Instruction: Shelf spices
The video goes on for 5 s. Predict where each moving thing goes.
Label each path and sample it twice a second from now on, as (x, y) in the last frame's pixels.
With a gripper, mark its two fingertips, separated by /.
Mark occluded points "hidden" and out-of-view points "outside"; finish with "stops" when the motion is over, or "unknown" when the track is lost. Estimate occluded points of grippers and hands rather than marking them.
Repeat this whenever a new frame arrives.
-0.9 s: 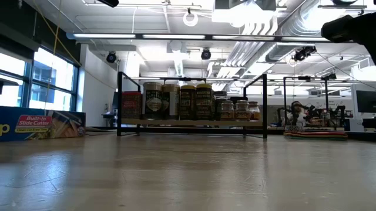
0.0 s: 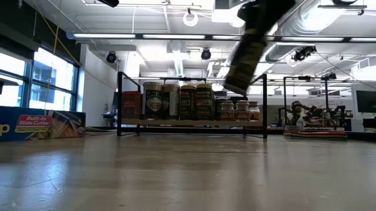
spice canister with yellow lid: (244, 65) (223, 83) (220, 97) (221, 101) stops
robot's left gripper: (116, 4)/(117, 4) (116, 4)/(117, 4) (116, 5)/(117, 4) (113, 7)/(115, 7) (113, 8)/(114, 7) (114, 7)/(115, 7) outside (230, 18)/(230, 18) (189, 4)/(189, 4) (112, 7)/(112, 7) (99, 31)/(99, 31)
robot's right gripper: (259, 41)/(248, 47) (217, 71)/(214, 72) (218, 84)/(218, 85) (216, 85)/(217, 86) (215, 85)/(216, 86) (212, 67)/(211, 67) (247, 4)/(242, 15) (298, 21)/(290, 36) (308, 16)/(295, 35) (297, 21)/(285, 38) (301, 28)/(287, 45)

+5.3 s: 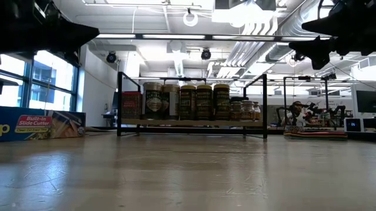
robot's left gripper: (99, 31)/(99, 31) (100, 37)/(100, 37) (100, 39)/(100, 39) (100, 40)/(100, 40) (101, 44)/(101, 44) (101, 45)/(101, 45) (101, 45)/(101, 45) (98, 53)/(98, 53) (93, 49)/(93, 49) stops
robot's right gripper: (301, 27)/(288, 45) (308, 27)/(292, 42) (301, 37)/(288, 49) (294, 41)/(286, 53) (299, 45)/(289, 58) stops

